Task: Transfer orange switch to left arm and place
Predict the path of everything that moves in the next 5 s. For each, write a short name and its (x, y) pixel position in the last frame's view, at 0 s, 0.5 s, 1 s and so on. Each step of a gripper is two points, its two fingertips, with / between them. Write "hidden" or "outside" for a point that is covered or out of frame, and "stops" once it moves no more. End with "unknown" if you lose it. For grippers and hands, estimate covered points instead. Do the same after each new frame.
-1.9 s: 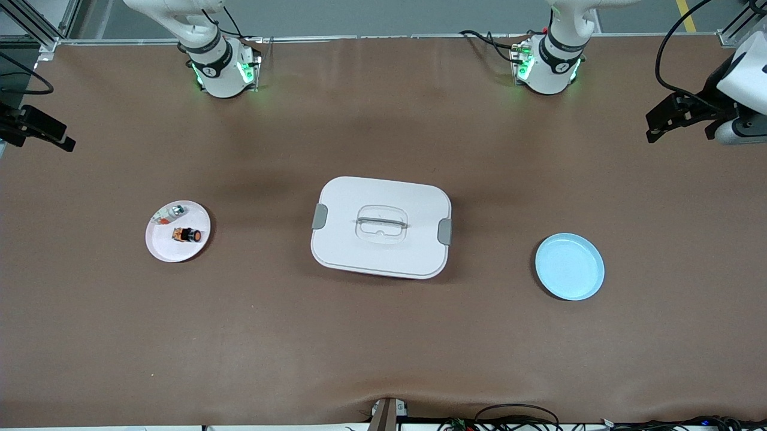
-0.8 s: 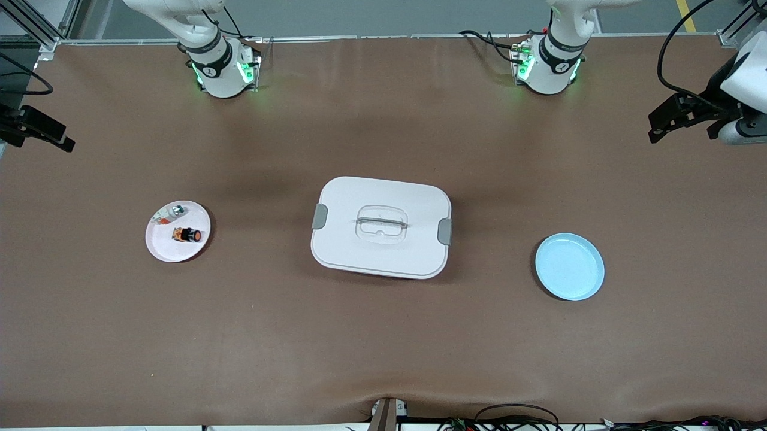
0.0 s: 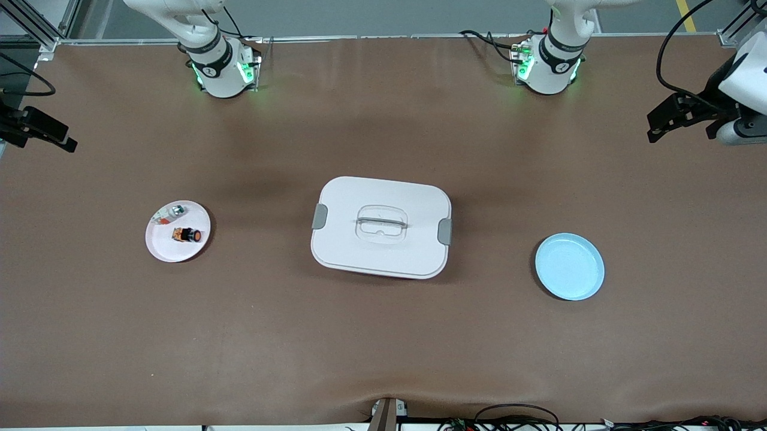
robot's right gripper: (27, 143)/(73, 148) (27, 143)/(73, 148) (23, 145)/(71, 148) (18, 147)/(67, 151) (18, 147)/(67, 151) (18, 147)/(67, 151) (17, 147)/(67, 151) (20, 148)/(69, 151) (22, 148)/(70, 151) (58, 179)/(101, 183) (81, 206)/(120, 210)

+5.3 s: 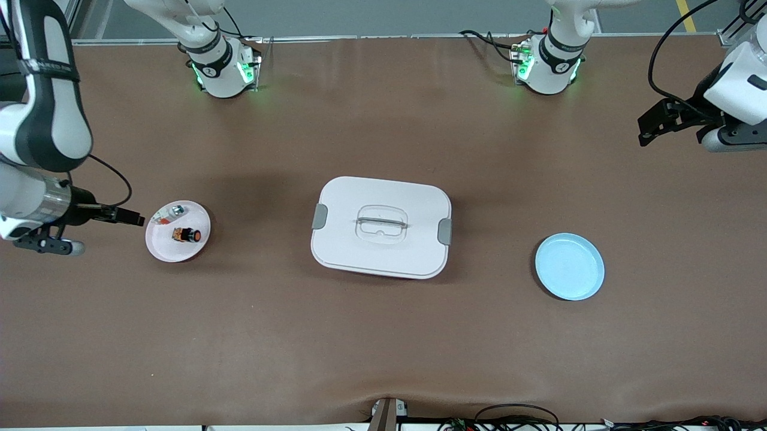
orange and black switch: (187, 235) (187, 235) (187, 235) (187, 235) (187, 235) (187, 235) (187, 235) (184, 231) (196, 228) (236, 223) (285, 212)
robot's left gripper: (643, 142)/(696, 139) (642, 143)/(695, 140) (641, 143)/(693, 141) (641, 144)/(694, 141) (641, 144)/(694, 141) (642, 144)/(694, 141) (643, 144)/(696, 141) (644, 144)/(697, 141) (644, 146)/(697, 144) (642, 151)/(694, 148) (628, 148)/(678, 147)
robot's right gripper: (106, 216)/(139, 221) (138, 222)/(168, 226) (155, 229)/(184, 232) (162, 232)/(191, 233) (167, 233)/(196, 234) (169, 233)/(197, 235) (174, 234)/(195, 235) (171, 228)/(192, 230) (184, 223)/(203, 229) (227, 217)/(246, 228) (278, 202)/(296, 221)

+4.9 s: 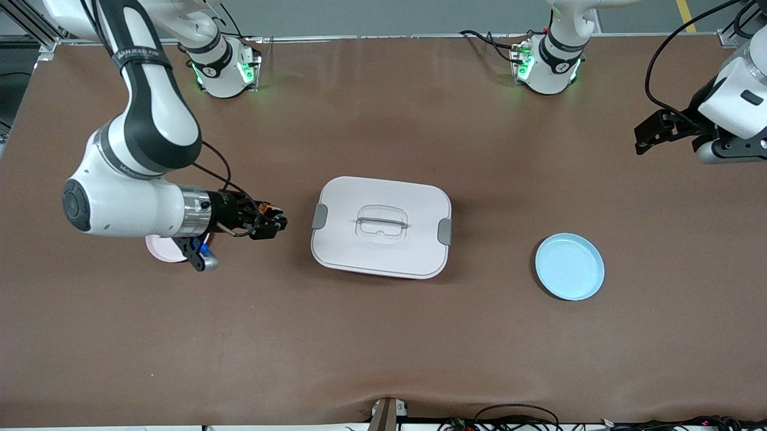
orange and black switch: (274, 218) (318, 196) (348, 184) (363, 180) (379, 188) (385, 193) (389, 195) (408, 207) (432, 224) (456, 240) (522, 246)
robot's left gripper: (638, 150)/(690, 148) (573, 125)/(618, 135) (506, 107)/(545, 129) (449, 130)/(481, 151) (419, 156)/(445, 171) (393, 185)/(415, 194) (379, 185)/(399, 192) (380, 188)/(391, 192) (396, 200)/(407, 205) (445, 224)/(458, 228) (514, 232)/(527, 238)
robot's right gripper: (268, 206)/(285, 223) (313, 184)/(329, 207) (346, 172)/(359, 198) (364, 166)/(374, 195) (381, 175)/(387, 206) (387, 181)/(392, 213) (395, 184)/(399, 216) (395, 184)/(399, 217) (384, 183)/(389, 227) (295, 199)/(312, 236) (191, 202)/(223, 223)

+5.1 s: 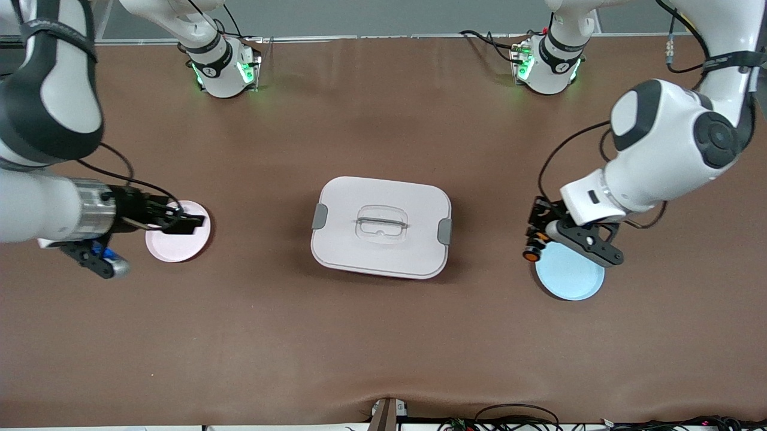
orange and black switch: (535, 247) (562, 253) (578, 260) (575, 270) (572, 272) stops
robot's left gripper: (528, 233)/(541, 240) (578, 236)/(588, 246) (586, 251)/(593, 263) (582, 266)/(585, 277) (576, 268)/(577, 279) (575, 263)/(578, 280) (594, 255)/(607, 287) (602, 242)/(630, 273) (606, 224)/(650, 241) (622, 214)/(672, 219) (630, 191)/(681, 192)
robot's right gripper: (170, 201)/(203, 219) (96, 204)/(137, 212) (81, 205)/(123, 210) (72, 207)/(115, 211) (53, 213)/(98, 217) (25, 199)/(73, 204) (13, 192)/(61, 198) (6, 179)/(55, 184) (20, 169)/(69, 173) (27, 165)/(76, 168) (27, 164)/(77, 166)

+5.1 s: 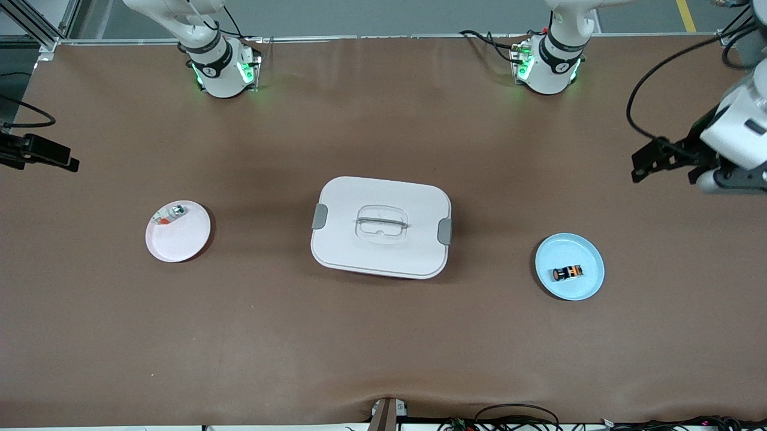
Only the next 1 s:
robot's left gripper: (635, 179)/(687, 180) (635, 144)/(688, 144) (640, 131)/(692, 130)
robot's right gripper: (26, 164)/(76, 166) (20, 163)/(70, 166) (28, 148)/(76, 151)

